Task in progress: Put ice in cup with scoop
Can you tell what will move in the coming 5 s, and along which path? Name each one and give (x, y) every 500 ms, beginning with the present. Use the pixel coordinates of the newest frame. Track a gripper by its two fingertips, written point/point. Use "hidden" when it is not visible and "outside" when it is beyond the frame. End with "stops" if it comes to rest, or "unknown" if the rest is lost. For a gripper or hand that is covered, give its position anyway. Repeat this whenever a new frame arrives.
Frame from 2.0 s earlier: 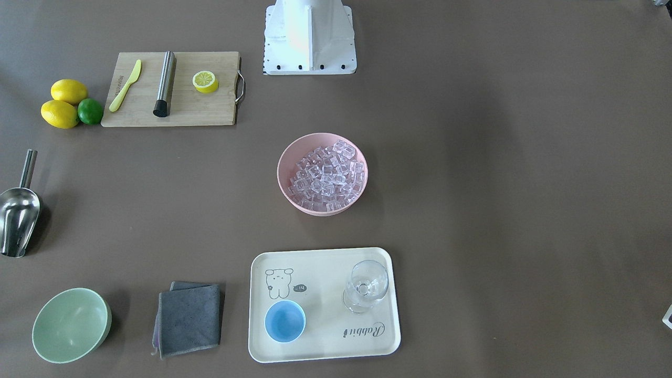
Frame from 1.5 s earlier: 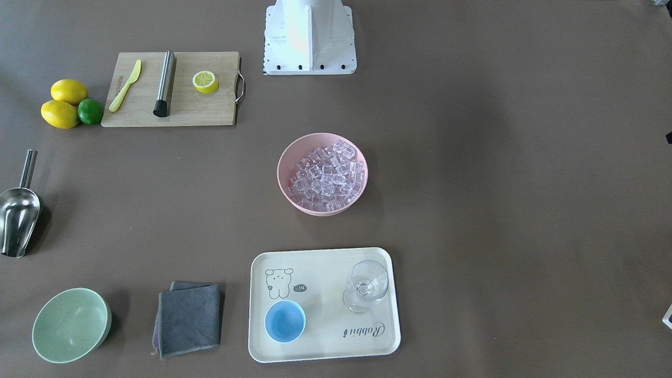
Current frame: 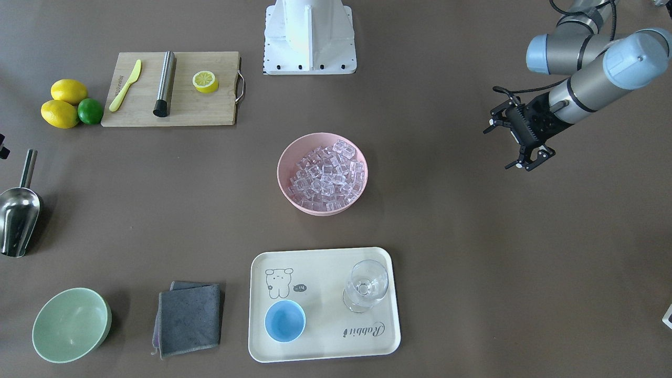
metal ice scoop: (19, 210) (19, 210) (19, 210) (19, 210) (19, 210) (19, 210) (19, 210) (19, 208) (21, 200) (23, 192) (21, 188)
robot's left gripper: (508, 166)/(487, 135) (456, 167)/(442, 134) (423, 171)/(413, 139) (400, 171)/(393, 140) (386, 176)/(379, 146) (374, 180)/(373, 151) (376, 188)/(372, 159) (380, 190)/(373, 160) (378, 188)/(370, 157) (375, 187)/(364, 156) (365, 187)/(355, 157)
robot's right gripper: (7, 156)/outside (27, 160)/outside (38, 166)/(2, 167) (47, 169)/(16, 169) (45, 167)/(15, 166) (44, 162)/(14, 162) (47, 163)/(24, 163) (44, 164)/(33, 164) (49, 155)/(39, 156) (29, 143)/(19, 146) (5, 142)/outside

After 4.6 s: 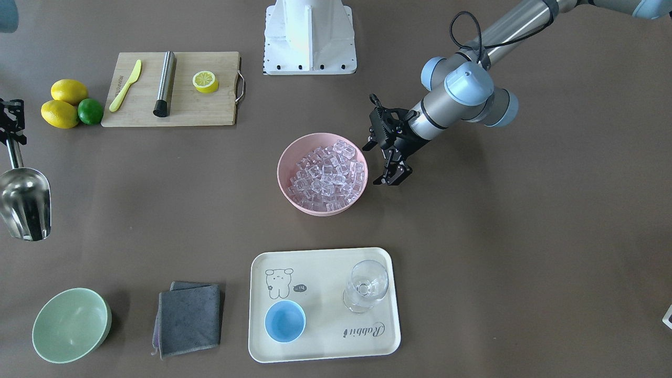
metal ice scoop: (23, 191) (21, 187) (22, 185) (59, 175) (120, 161) (181, 146) (213, 146) (242, 147) (266, 148) (273, 149) (280, 149)
robot's right gripper: (25, 143)/(15, 145) (4, 143)/outside outside outside (58, 143)/(52, 151) (115, 129)/(111, 137) (152, 113)/(149, 121) (188, 116)/(186, 124) (216, 121)/(214, 130) (224, 124)/(223, 133) (233, 122)/(233, 131)

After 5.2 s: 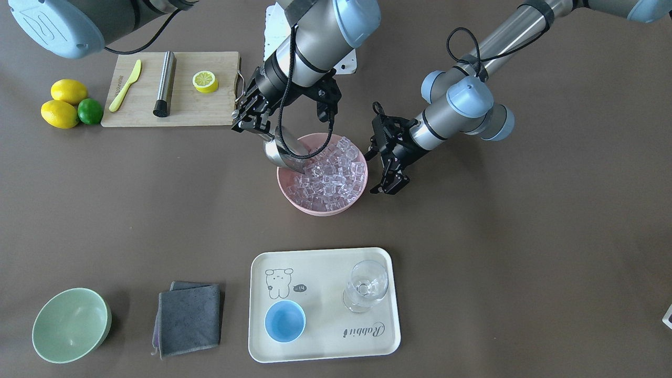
metal ice scoop: (284, 149) (289, 153) (293, 158) (297, 163) (299, 166) (300, 169) (300, 172) (296, 170) (292, 167) (280, 172) (268, 178)
clear ice cube: (344, 146) (346, 143) (348, 141) (350, 140) (346, 134) (341, 126) (336, 120) stops
small cluster of ice cubes: (312, 174) (315, 175) (320, 176) (325, 177) (327, 177) (329, 177) (329, 176) (324, 173) (318, 169) (300, 177) (281, 185)
robot's right gripper: (237, 120)/(236, 129) (242, 124)/(241, 133) (247, 130)/(246, 138) (243, 139)/(241, 146) (241, 146)/(239, 153) (244, 156)/(242, 163) (242, 167)/(241, 174) (242, 166)/(241, 173) (237, 167)/(236, 174) (228, 171)/(226, 179) (221, 171)/(219, 179)

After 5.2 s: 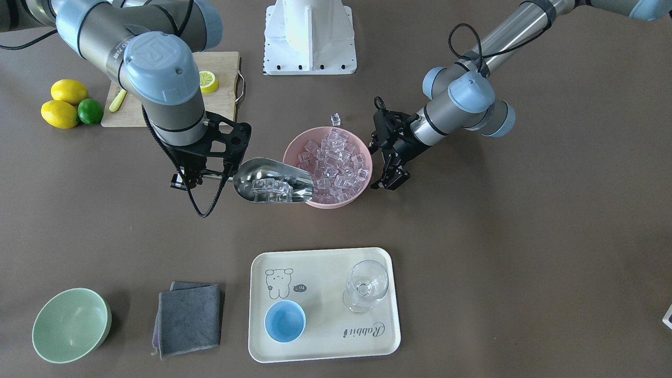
metal ice scoop: (262, 181) (204, 224) (210, 263) (216, 275) (221, 282) (223, 289) (224, 294) (225, 298) (224, 297) (166, 273) (82, 239)
small cluster of ice cubes: (272, 189) (215, 233) (220, 270) (227, 282) (233, 290) (249, 300) (268, 311) (283, 319) (288, 321) stops
robot's left gripper: (372, 191)/(364, 161) (374, 189)/(366, 159) (381, 172)/(374, 142) (404, 165)/(397, 134) (428, 163)/(415, 128) (500, 173)/(475, 138) (601, 180)/(562, 155) outside/(652, 160) outside outside outside
robot's right gripper: (203, 172)/(199, 181) (147, 192)/(141, 201) (149, 222)/(141, 231) (150, 228)/(143, 238) (151, 233)/(143, 243) (154, 237)/(147, 248) (152, 244)/(145, 255) (154, 250)/(147, 261) (150, 252)/(143, 264) (138, 247)/(131, 258) (65, 207)/(52, 214)

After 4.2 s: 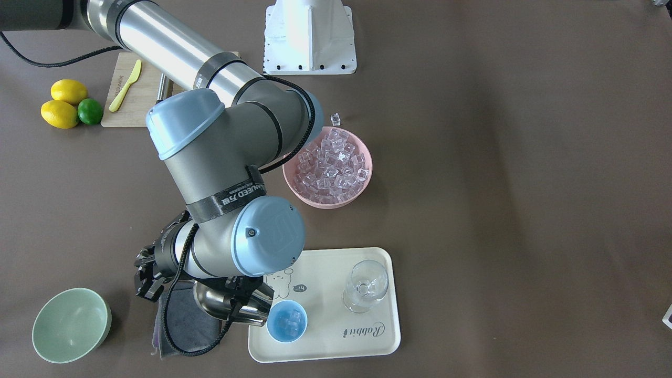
metal ice scoop: (224, 297) (140, 263) (57, 229) (0, 206) hidden hidden hidden hidden hidden hidden hidden
robot's right gripper: (150, 253)/(143, 264) (120, 240)/(112, 250) (47, 184)/(33, 189) outside outside outside outside outside outside outside outside

